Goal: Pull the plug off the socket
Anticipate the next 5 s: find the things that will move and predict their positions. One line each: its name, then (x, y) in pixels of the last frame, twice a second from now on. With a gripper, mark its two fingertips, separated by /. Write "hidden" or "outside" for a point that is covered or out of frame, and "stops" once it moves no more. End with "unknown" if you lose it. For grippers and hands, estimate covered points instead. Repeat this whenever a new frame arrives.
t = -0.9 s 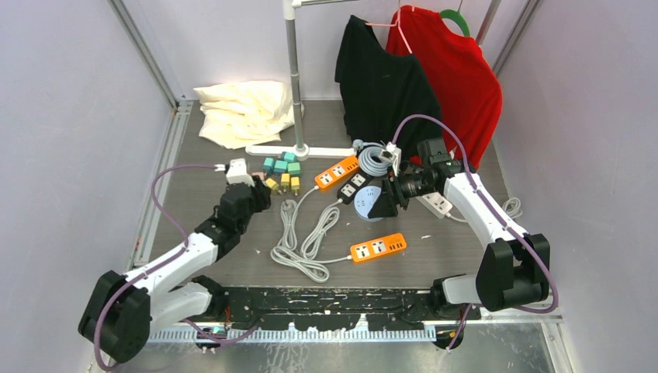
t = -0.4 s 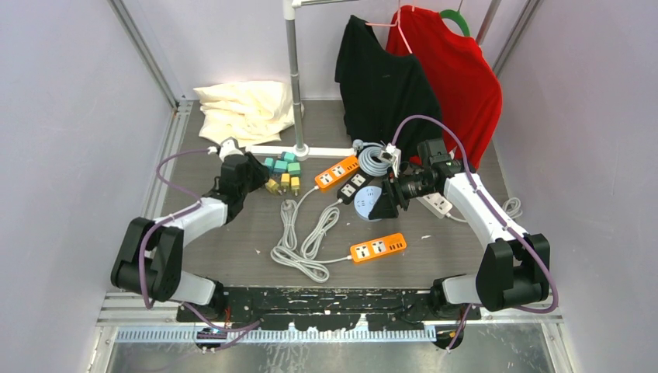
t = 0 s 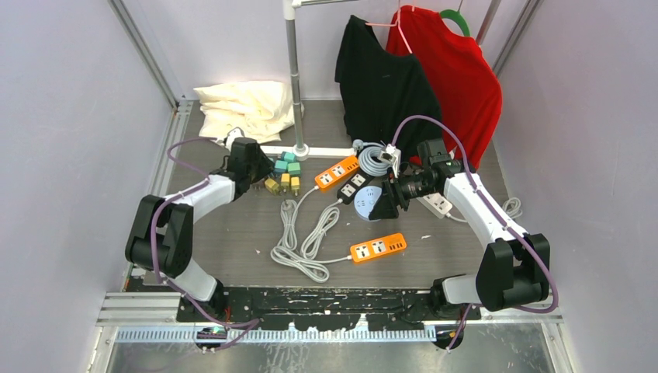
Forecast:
orange power strip: (377, 247) (377, 247) (377, 247) (377, 247) (377, 247) (377, 247) (377, 248) (378, 248) (379, 246) (397, 235) (423, 224)
bundled grey power cord: (307, 248) (307, 248) (307, 248) (307, 248) (307, 248) (307, 248) (307, 248) (308, 248) (309, 247) (325, 244) (352, 232)
robot's left gripper: (262, 170)/(271, 165) (262, 177)/(271, 171) (260, 179)/(273, 170) (258, 179)/(273, 170) (315, 214)/(326, 220) (337, 231)/(345, 254) (322, 212)/(336, 237) (300, 202)/(321, 225) stops
robot's right gripper: (369, 217)/(373, 208) (369, 217)/(373, 208) (369, 217)/(373, 209) (371, 220)/(375, 209) (382, 237)/(383, 216) (390, 259)/(384, 229) (382, 259)/(374, 233) (378, 257)/(372, 238) (379, 254)/(375, 238) (395, 242)/(395, 225) (417, 229)/(426, 216)

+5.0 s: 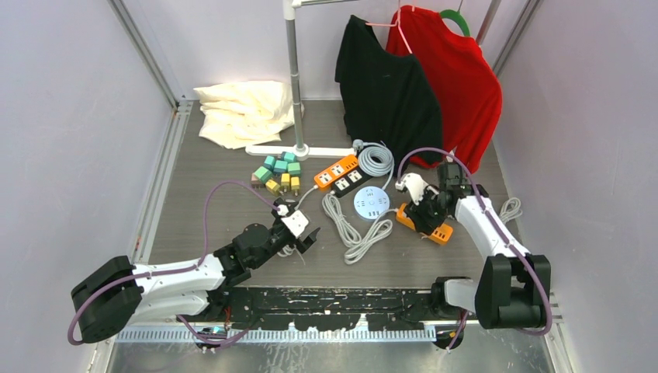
orange power strip: (425, 224) (439, 224) stops
robot's left gripper: (299, 203)/(319, 227) (299, 203)/(319, 227) (299, 202)/(319, 226) (297, 186)/(323, 208) (306, 177)/(331, 200) (293, 171)/(318, 193) (278, 168)/(304, 191) (258, 165)/(281, 196) (257, 158)/(281, 189) (250, 152)/(274, 185) (249, 153)/(273, 186)
robot's right gripper: (418, 229)/(427, 216) (424, 226)/(441, 213) (413, 212)/(433, 196) (405, 205)/(426, 187) (404, 202)/(428, 186) (408, 174)/(434, 151) (407, 172)/(432, 151) (413, 151)/(437, 140) (421, 138)/(448, 127) (426, 128)/(453, 115) (427, 128)/(454, 115)

